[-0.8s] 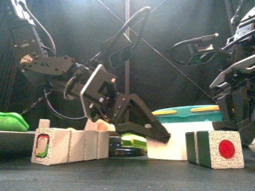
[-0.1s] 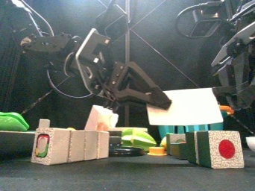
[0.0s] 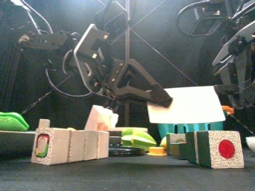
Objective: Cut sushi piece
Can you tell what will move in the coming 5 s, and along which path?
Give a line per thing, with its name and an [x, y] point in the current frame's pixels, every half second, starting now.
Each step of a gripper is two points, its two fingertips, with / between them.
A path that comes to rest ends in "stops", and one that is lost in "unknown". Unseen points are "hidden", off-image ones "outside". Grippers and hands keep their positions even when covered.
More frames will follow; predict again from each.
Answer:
toy cleaver with white blade and black handle: [194, 103] [199, 105] [202, 108] [202, 110] [202, 108] [202, 107] [202, 108] [203, 110] [204, 115] [202, 121] [202, 127]
green sushi piece with red center: [220, 150] [220, 150] [220, 150] [220, 150] [220, 150] [220, 150] [220, 150] [221, 149] [218, 148] [214, 148] [213, 148]
green sushi roll piece: [206, 148] [206, 148] [206, 148] [206, 148] [206, 148] [206, 148] [206, 148] [207, 148] [204, 147] [198, 147] [198, 147]
left gripper: [171, 103]/[168, 103] [177, 105]/[173, 105] [181, 107]/[176, 108] [182, 108]/[177, 108] [182, 106]/[177, 107] [182, 105]/[177, 105] [181, 105]/[177, 106] [183, 108]/[178, 108] [185, 116]/[180, 116] [182, 126]/[177, 125] [181, 131]/[176, 129]
right gripper: [237, 106]/[245, 105] [243, 108]/[252, 108] [247, 111]/[254, 112] [248, 113]/[254, 114] [247, 113]/[254, 114] [247, 112]/[254, 113] [247, 113]/[254, 114] [246, 116]/[254, 117] [243, 124]/[252, 126] [242, 132]/[251, 134] [242, 137]/[251, 139]

